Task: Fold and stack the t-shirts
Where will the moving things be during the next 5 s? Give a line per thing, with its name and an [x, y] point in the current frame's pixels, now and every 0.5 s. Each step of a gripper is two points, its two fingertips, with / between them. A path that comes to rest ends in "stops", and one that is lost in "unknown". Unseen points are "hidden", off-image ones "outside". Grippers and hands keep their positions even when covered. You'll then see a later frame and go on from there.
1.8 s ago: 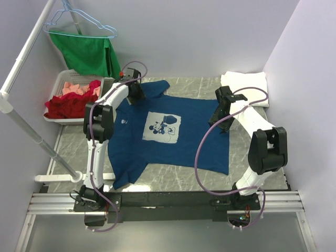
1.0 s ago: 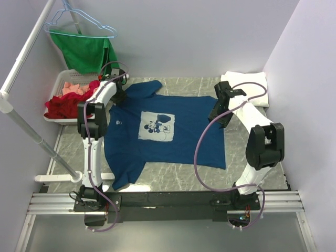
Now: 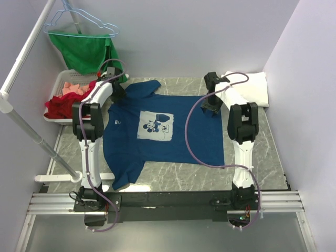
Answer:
blue Mickey Mouse t-shirt: [158, 130] [158, 130] [158, 130] [158, 130] [159, 129] [159, 129] [159, 129] [159, 129] [161, 128] [164, 127] [165, 125]
robot's left gripper: [117, 103]/[123, 98] [116, 101]/[123, 97] [117, 105]/[124, 101] [117, 107]/[125, 104] [118, 107]/[125, 103] [120, 115]/[128, 112] [123, 119]/[130, 115] [123, 121]/[130, 118] [124, 119]/[131, 116] [125, 117]/[132, 114] [126, 112]/[133, 109]
robot's right gripper: [206, 113]/[213, 116] [206, 111]/[213, 114] [211, 107]/[218, 111] [210, 102]/[216, 107] [212, 90]/[220, 94] [206, 113]/[216, 116] [203, 122]/[213, 124] [203, 121]/[213, 123] [206, 117]/[215, 120] [209, 114]/[218, 117] [210, 113]/[219, 117]

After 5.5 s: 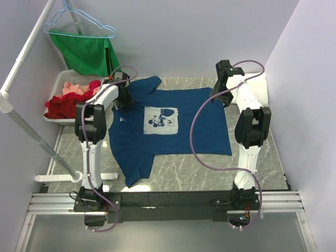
robot's left gripper: [123, 110]/[130, 108] [120, 119]/[127, 115] [126, 149]/[134, 146] [123, 155]/[132, 152] [122, 153]/[130, 149] [120, 148]/[128, 144] [119, 146]/[127, 142] [125, 168]/[132, 163] [120, 181]/[126, 176] [123, 184]/[129, 180] [126, 189]/[132, 185]
robot's right gripper: [214, 103]/[223, 107] [207, 122]/[218, 124] [190, 138]/[201, 139] [161, 162]/[164, 161] [142, 171]/[144, 169] [145, 177]/[147, 176] [153, 179]/[155, 178] [156, 164]/[165, 160] [185, 159]/[194, 158] stops

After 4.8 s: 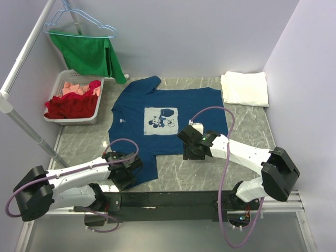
blue Mickey Mouse t-shirt: [164, 125] [164, 125] [164, 125] [164, 124] [164, 124] [164, 124] [166, 123] [168, 124] [169, 125] [168, 120] [168, 118]
robot's left gripper: [125, 188]/[131, 184] [131, 187]/[131, 187] [128, 179]/[128, 179] [125, 170]/[125, 170] [121, 166]/[121, 166] [119, 165]/[119, 165] [119, 162]/[119, 162] [117, 158]/[117, 158] [118, 150]/[118, 150] [116, 130]/[116, 130] [118, 119]/[118, 119]
robot's right gripper: [186, 157]/[195, 157] [188, 158]/[196, 158] [202, 151]/[211, 153] [219, 148]/[228, 153] [224, 152]/[232, 157] [227, 151]/[231, 154] [229, 153]/[229, 153] [231, 154]/[231, 154] [229, 155]/[229, 155] [229, 142]/[229, 142] [227, 135]/[227, 135]

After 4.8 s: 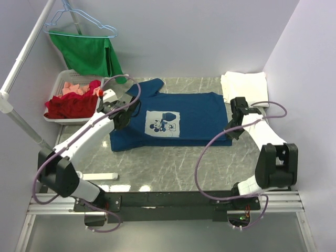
robot's left gripper: [116, 124]/[116, 124] [120, 114]/[120, 114] [120, 114]/[120, 114] [120, 111]/[125, 109] [120, 110]/[130, 107] [127, 129]/[133, 126] [132, 129]/[134, 128] [133, 125]/[133, 125] [140, 111]/[140, 111] [139, 110]/[147, 108] [131, 118]/[141, 115]
robot's right gripper: [228, 138]/[228, 138] [226, 132]/[226, 132] [224, 127]/[224, 127] [222, 115]/[225, 118] [219, 115]/[223, 118] [212, 125]/[217, 128] stops

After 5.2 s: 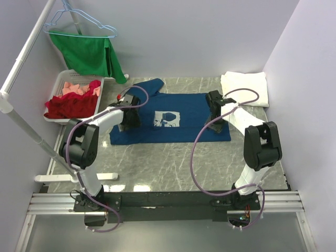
blue Mickey Mouse t-shirt: [168, 117] [168, 117] [168, 117] [170, 119] [171, 121] [171, 121] [171, 121] [170, 122] [168, 129] [169, 132] [169, 133]
robot's left gripper: [127, 130]/[137, 127] [120, 142]/[130, 139] [112, 144]/[122, 140] [107, 150]/[117, 145] [111, 141]/[121, 135] [118, 142]/[127, 136] [117, 146]/[126, 140] [116, 147]/[125, 141] [112, 157]/[122, 150] [109, 150]/[119, 144] [126, 111]/[134, 107]
robot's right gripper: [210, 130]/[215, 132] [205, 138]/[210, 140] [206, 139]/[210, 141] [208, 144]/[212, 146] [210, 146]/[214, 149] [212, 147]/[217, 150] [211, 145]/[216, 147] [209, 145]/[215, 147] [209, 152]/[214, 154] [212, 158]/[217, 160] [204, 128]/[209, 130]

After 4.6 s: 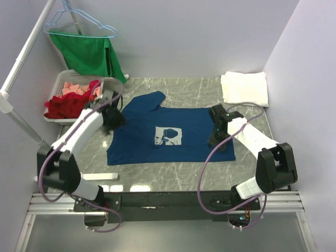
robot's left gripper: [111, 133]/[122, 126] [129, 112]/[137, 108] [132, 97]/[141, 94] [133, 98]/[139, 96] [132, 100]/[139, 98] [137, 102]/[137, 102] [136, 97]/[136, 97] [134, 92]/[134, 92] [134, 95]/[134, 95] stops
robot's right gripper: [211, 148]/[216, 151] [202, 124]/[207, 127] [198, 125]/[202, 128] [198, 123]/[202, 125] [197, 124]/[201, 125] [197, 126]/[201, 127] [198, 127]/[202, 129] [215, 111]/[220, 115] [220, 107]/[227, 111] [226, 106]/[232, 111] [224, 110]/[227, 112]

